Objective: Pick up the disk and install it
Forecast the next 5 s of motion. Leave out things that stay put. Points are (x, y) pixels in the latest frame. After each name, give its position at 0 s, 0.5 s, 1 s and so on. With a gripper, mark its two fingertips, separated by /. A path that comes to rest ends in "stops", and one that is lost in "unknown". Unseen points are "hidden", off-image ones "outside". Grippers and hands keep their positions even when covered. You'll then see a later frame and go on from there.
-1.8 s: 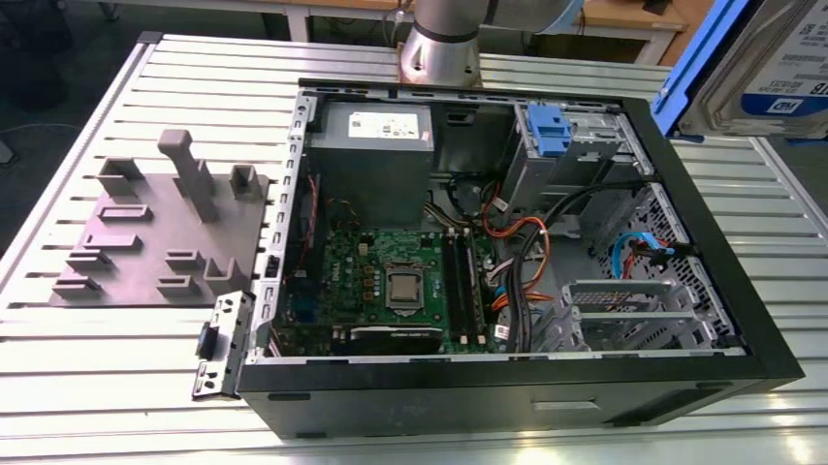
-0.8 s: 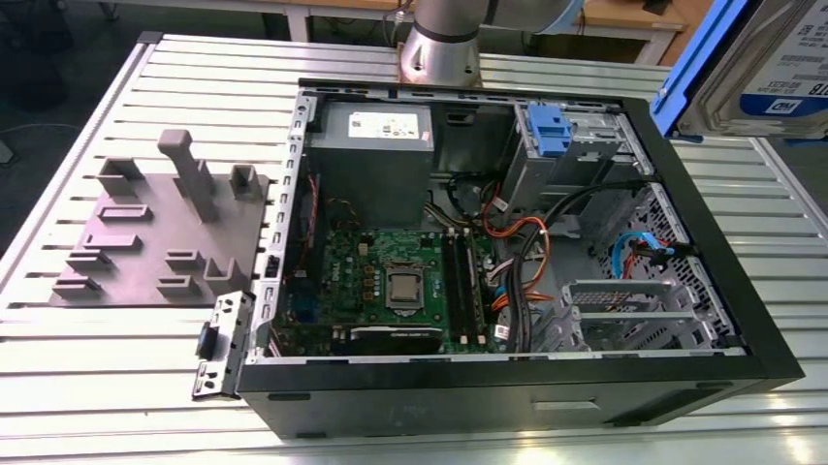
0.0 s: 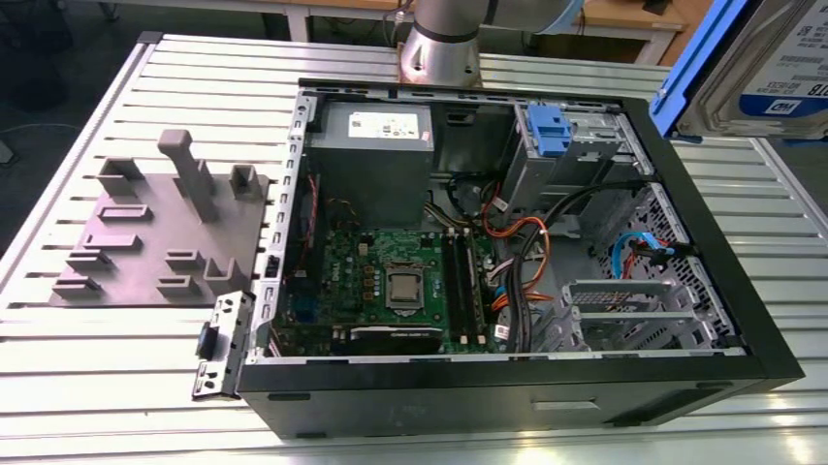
hard disk in blue caddy: (800, 36) (798, 39) (797, 40) (796, 41) (794, 44) (792, 46) (791, 49) (789, 51) (788, 53) stops

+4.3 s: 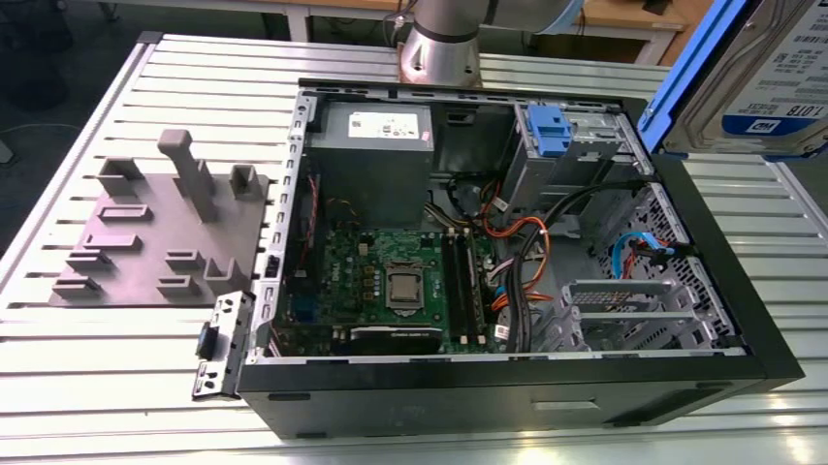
hard disk in blue caddy: (787, 54) (786, 56) (785, 57) (784, 59) (783, 60) (783, 61) (782, 61) (781, 64) (779, 66) stops

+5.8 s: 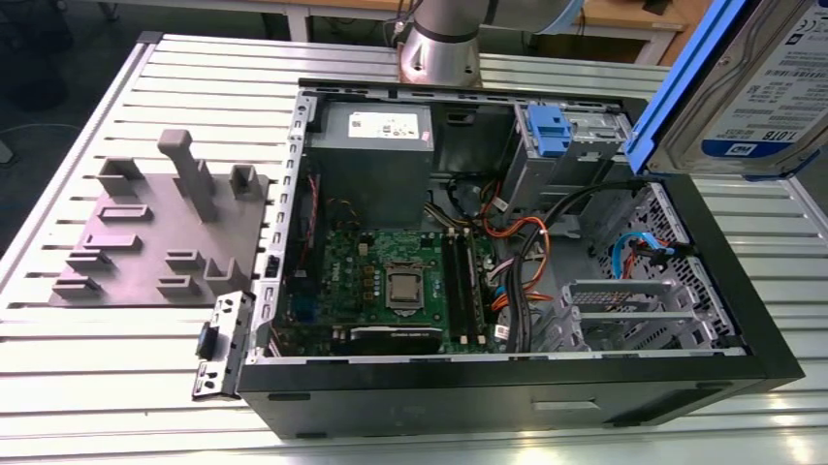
gripper: outside outside outside outside outside outside stops

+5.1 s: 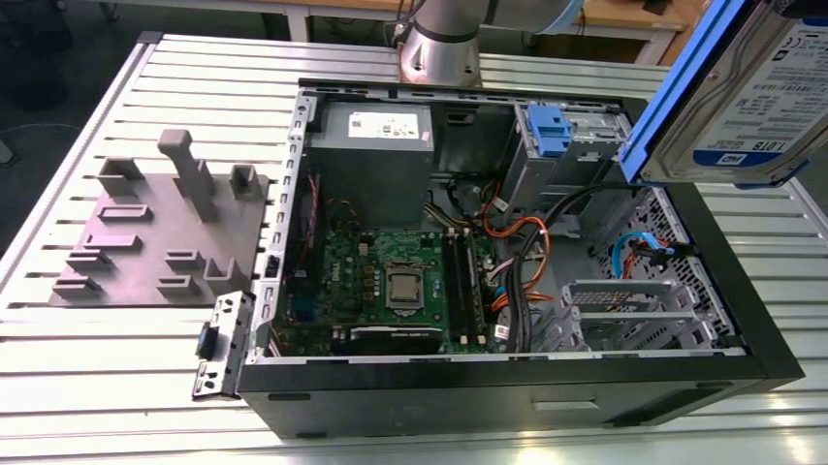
hard disk in blue caddy: (767, 87) (763, 92) (760, 98) (758, 102) (757, 103) (753, 110) (748, 121) (741, 134) (734, 146) (727, 158) (720, 171)
gripper: outside/(788, 4) outside/(786, 6) (737, 3)/(766, 32) (736, 3)/(766, 33) (735, 5)/(765, 34) (724, 21)/(752, 51) (714, 40)/(740, 71) (708, 61)/(733, 93) (701, 77)/(724, 109) (695, 95)/(718, 127) (687, 114)/(708, 147)

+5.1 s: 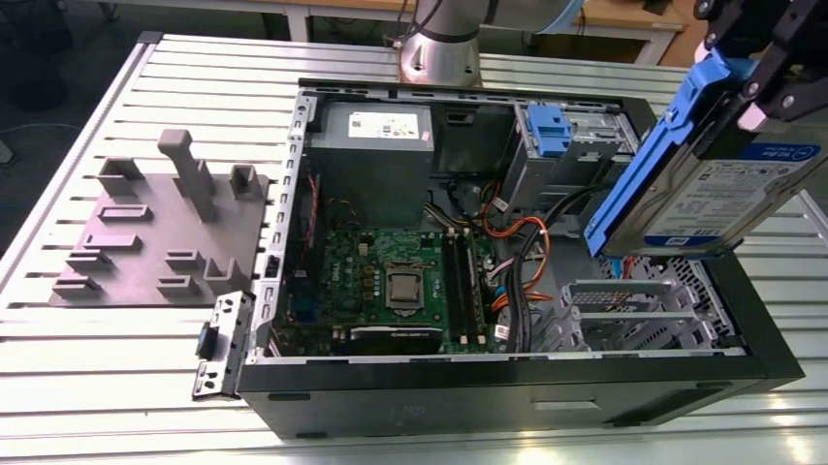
hard disk in blue caddy: (718, 173) (716, 176) (714, 179) (712, 181) (709, 185) (704, 193) (703, 194) (702, 194) (702, 195) (699, 201) (697, 205)
gripper: (685, 117)/(706, 150) (684, 119)/(704, 152) (683, 119)/(704, 152) (680, 123)/(701, 156) (673, 134)/(692, 167) (667, 142)/(686, 175) (667, 142)/(685, 175) (667, 143)/(685, 175) (667, 143)/(685, 175) (663, 151)/(680, 184) (660, 163)/(676, 196)

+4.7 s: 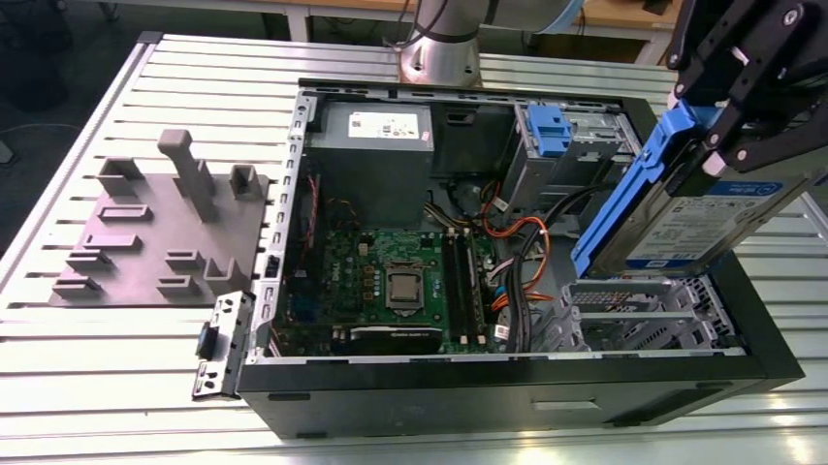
hard disk in blue caddy: (697, 203) (696, 207) (695, 211) (694, 215) (693, 217) (693, 217) (693, 217) (691, 224) (687, 232) (684, 240) (682, 244)
gripper: (661, 156)/(678, 189) (660, 167)/(677, 200) (660, 170)/(677, 203) (660, 171)/(677, 204) (660, 171)/(677, 204) (660, 171)/(677, 204) (660, 171)/(677, 204) (658, 179)/(674, 212) (661, 190)/(677, 223) (657, 199)/(672, 232) (658, 203)/(673, 236)

